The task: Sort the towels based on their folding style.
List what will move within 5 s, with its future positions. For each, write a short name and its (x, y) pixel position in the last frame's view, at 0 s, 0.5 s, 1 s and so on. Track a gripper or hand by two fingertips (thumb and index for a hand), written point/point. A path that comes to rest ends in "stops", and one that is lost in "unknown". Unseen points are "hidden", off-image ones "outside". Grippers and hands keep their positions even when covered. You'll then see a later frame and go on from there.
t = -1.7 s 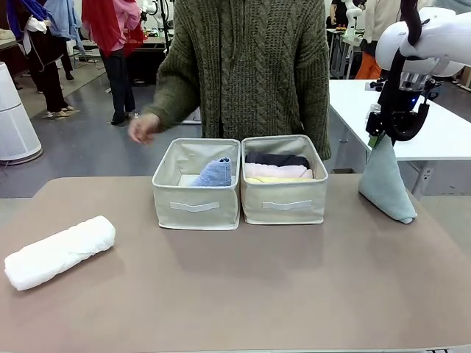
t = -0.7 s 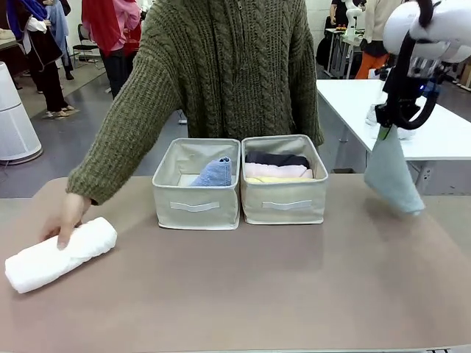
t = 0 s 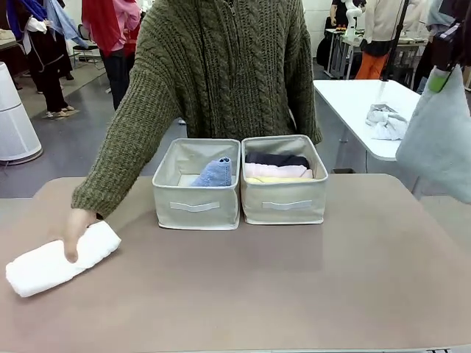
white rolled towel: (63, 258) (77, 177) (177, 109) (268, 120) (285, 136) (283, 153) (282, 167) (281, 173) (284, 183) (284, 190) (284, 189)
teal triangular folded towel: (444, 144) (409, 148) (361, 152) hidden hidden hidden (468, 143) (455, 140) (457, 140) (456, 139) (448, 136)
hand on the left: (72, 261)/(53, 246) (96, 180)/(63, 167) (172, 86)/(152, 119) (267, 106)/(273, 125) (288, 125)/(299, 142) (290, 143)/(302, 162) (292, 158)/(304, 178) (290, 160)/(302, 179) (292, 166)/(301, 182) (287, 174)/(295, 188) (284, 168)/(292, 185)
hand on the right: outside outside outside (322, 165)/(326, 169) (317, 158)/(322, 163) (310, 149)/(317, 155) (302, 143)/(309, 150) (288, 150)/(295, 161) (288, 166)/(297, 176) (293, 166)/(300, 176) (310, 131)/(311, 143)
robot's right gripper: (437, 90)/(432, 91) (407, 95)/(402, 97) (351, 102)/(347, 104) outside outside outside outside (448, 85)/(443, 87) (454, 85)/(449, 87) stops

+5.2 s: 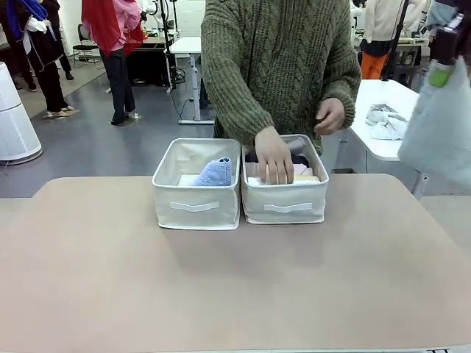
teal triangular folded towel: (444, 135) (403, 134) (362, 133) (345, 128) (277, 116) (233, 112) (221, 117) (211, 122) (196, 119) (194, 130) (195, 138)
hand on the right: (317, 118)/(315, 129) outside outside outside (337, 176)/(342, 181) (337, 176)/(342, 181) (336, 176)/(341, 181) (334, 176)/(340, 181) (336, 176)/(341, 182) (336, 177)/(341, 183) (330, 176)/(335, 182)
robot's right gripper: (435, 81)/(431, 83) (349, 73)/(345, 75) (346, 78)/(343, 80) (333, 77)/(330, 79) (248, 74)/(246, 77) (208, 72)/(207, 76) (210, 73)/(208, 77) (192, 86)/(191, 90) (182, 79)/(180, 82) (181, 95)/(180, 98) (183, 105)/(182, 109)

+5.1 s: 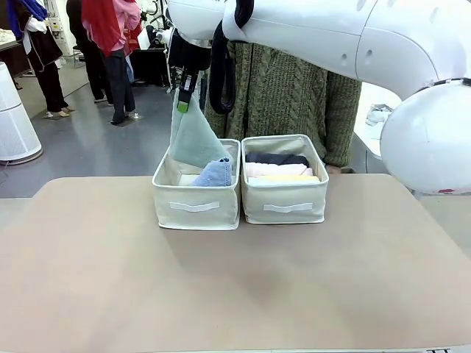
teal triangular folded towel: (196, 139) (194, 147) (195, 156) (194, 161) (193, 166) (191, 169) (191, 171) (189, 170) stops
robot's right gripper: (184, 107)/(183, 111) (184, 117)/(182, 120) (186, 126)/(185, 129) (186, 135)/(185, 138) (185, 142)/(184, 145) (183, 149)/(182, 152) (182, 150)/(181, 153) (184, 139)/(179, 154) (182, 135)/(178, 150) (183, 134)/(178, 150) (222, 111)/(210, 126)

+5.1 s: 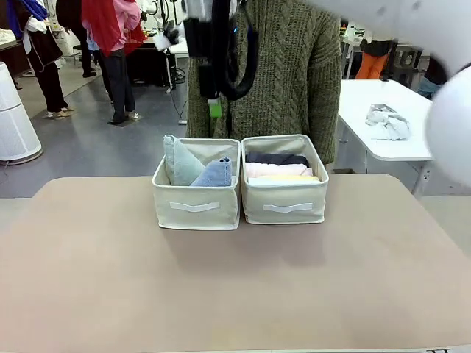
robot's right gripper: (231, 102)/(216, 116) (284, 93)/(265, 109) (331, 111)/(316, 128) (330, 113)/(315, 130) (330, 112)/(315, 129) (327, 103)/(322, 114) (389, 76)/(408, 79) (402, 82)/(418, 82) (417, 79)/(432, 84) (459, 81)/outside (460, 81)/outside

